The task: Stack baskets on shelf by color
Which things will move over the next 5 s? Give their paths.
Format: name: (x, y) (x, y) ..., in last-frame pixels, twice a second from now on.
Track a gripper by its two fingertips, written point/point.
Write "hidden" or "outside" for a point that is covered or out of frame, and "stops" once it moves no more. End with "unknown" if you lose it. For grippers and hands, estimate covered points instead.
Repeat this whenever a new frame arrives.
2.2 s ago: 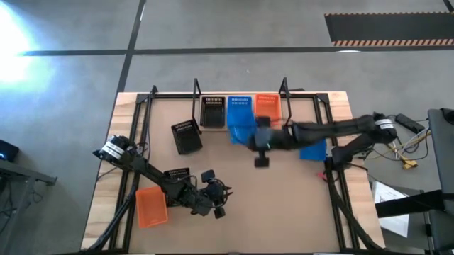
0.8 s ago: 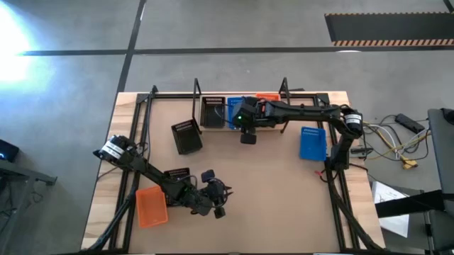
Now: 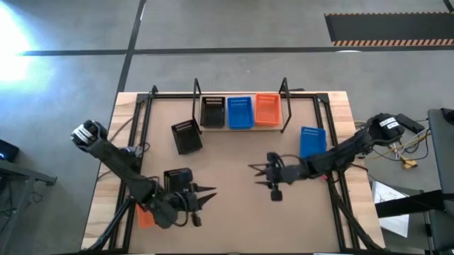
black plastic basket: (178, 187) (178, 187) (178, 187) (180, 190) (182, 192) (202, 176) (215, 125) (214, 102) (213, 106) (213, 110) (214, 111)
robot's left gripper: (215, 188)/(216, 192) (185, 205)/(186, 209) (182, 209)/(182, 213) (184, 202)/(184, 210) (182, 207)/(182, 208) (203, 208)/(203, 208) (221, 134)/(221, 134) (215, 117)/(215, 117) (213, 119)/(213, 119) (214, 121)/(214, 122) (218, 117)/(219, 122)
robot's right gripper: (255, 180)/(254, 175) (257, 184)/(257, 180) (256, 183)/(256, 180) (256, 183)/(256, 181) (256, 183)/(257, 181) (268, 185)/(268, 183) (266, 182)/(267, 180) (264, 185)/(264, 182) stops

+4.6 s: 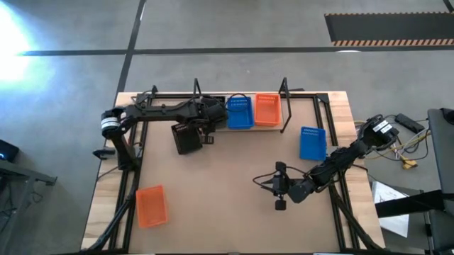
orange plastic basket: (151, 206) (151, 206) (151, 206) (151, 206) (151, 206) (152, 205) (162, 204) (205, 195) (243, 186) (247, 184) (251, 182)
robot's left gripper: (214, 120)/(213, 123) (217, 121)/(218, 127) (195, 154)/(196, 159) (190, 163)/(191, 168) (170, 206)/(170, 212) (158, 225)/(159, 231) (162, 222)/(162, 222) (215, 208)/(215, 208) (254, 201)/(254, 201) stops
robot's right gripper: (261, 186)/(261, 184) (262, 186)/(262, 184) (265, 193)/(265, 190) (266, 195)/(266, 192) (266, 195)/(266, 192) (265, 195)/(265, 193) (266, 196)/(265, 193) (272, 198)/(272, 195) (271, 196)/(271, 193) (268, 183)/(264, 176) (262, 186)/(260, 183)

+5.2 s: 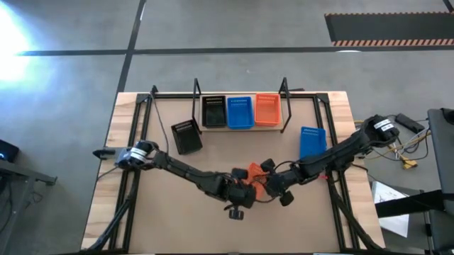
orange plastic basket: (253, 181) (257, 158) (262, 135) (267, 111) stops
blue plastic basket: (313, 143) (313, 143) (313, 143) (313, 143) (313, 143) (313, 143) (313, 143) (313, 143) (313, 143) (313, 143) (302, 148)
robot's left gripper: (249, 195)/(249, 197) (216, 152)/(221, 161) (213, 167)/(219, 175) (211, 171)/(216, 179) (211, 174)/(216, 182) (211, 174)/(216, 183) (211, 175)/(216, 184) (209, 179)/(215, 187) stops
robot's right gripper: (262, 185)/(262, 185) (258, 159)/(258, 159) (254, 113)/(254, 113) (255, 106)/(255, 106) (260, 106)/(260, 106) (255, 105)/(259, 104) (252, 106)/(257, 100) (281, 153)/(283, 146) (306, 156)/(309, 149) (304, 158)/(306, 152) (293, 161)/(293, 161)

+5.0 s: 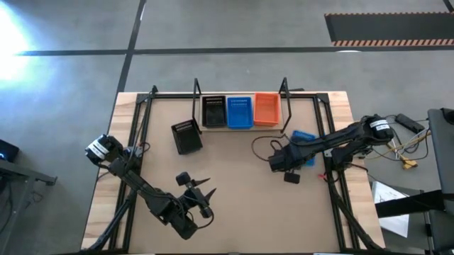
blue plastic basket: (302, 148) (278, 133) (255, 117) (240, 109) (239, 111) (239, 112) (242, 111) stops
robot's right gripper: (293, 161)/(293, 161) (250, 157)/(250, 157) (236, 121)/(236, 121) (238, 122)/(238, 121) (238, 130)/(238, 122) (246, 128)/(246, 121) (245, 124)/(245, 123) (245, 124)/(246, 122) (247, 121)/(247, 114) (266, 105)/(267, 104) (261, 106)/(261, 106)

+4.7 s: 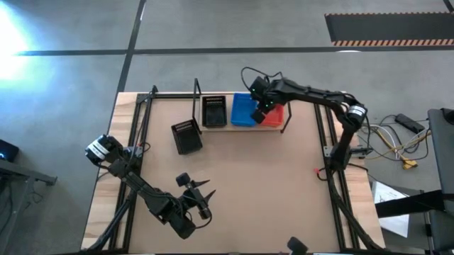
black plastic basket: (187, 137) (187, 137) (187, 137) (187, 137) (188, 141) (190, 147) (192, 154) (221, 143) (221, 109) (215, 109) (214, 111)
robot's left gripper: (210, 181)/(215, 190) (211, 182)/(216, 190) (211, 181)/(216, 190) (205, 171)/(209, 181) (192, 149)/(196, 157) (191, 147)/(194, 152) (198, 169)/(198, 169) (225, 165)/(225, 165) (218, 116)/(218, 116) (216, 122)/(216, 122) (216, 120)/(216, 123)
robot's right gripper: (263, 106)/(263, 106) (260, 107)/(260, 107) (258, 104)/(258, 104) (252, 144)/(252, 144) (264, 179)/(264, 179) stops

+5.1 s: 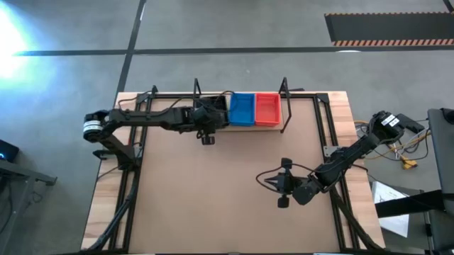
robot's left gripper: (217, 117)/(217, 122) (219, 122)/(218, 128) (216, 116)/(216, 122) (223, 111)/(224, 117) (214, 99)/(216, 101) (215, 104)/(215, 104) (221, 104)/(221, 104) (222, 104)/(222, 104) (227, 104)/(227, 104) (224, 110)/(224, 110) (228, 111)/(228, 111)
robot's right gripper: (265, 180)/(265, 180) (266, 179)/(266, 179) (266, 179)/(266, 179) (262, 169)/(262, 169) (258, 106)/(258, 106) (256, 107)/(256, 107) (256, 106)/(256, 106) (260, 104)/(260, 104) (261, 104)/(261, 104) (263, 111)/(263, 111) (257, 109)/(257, 109)

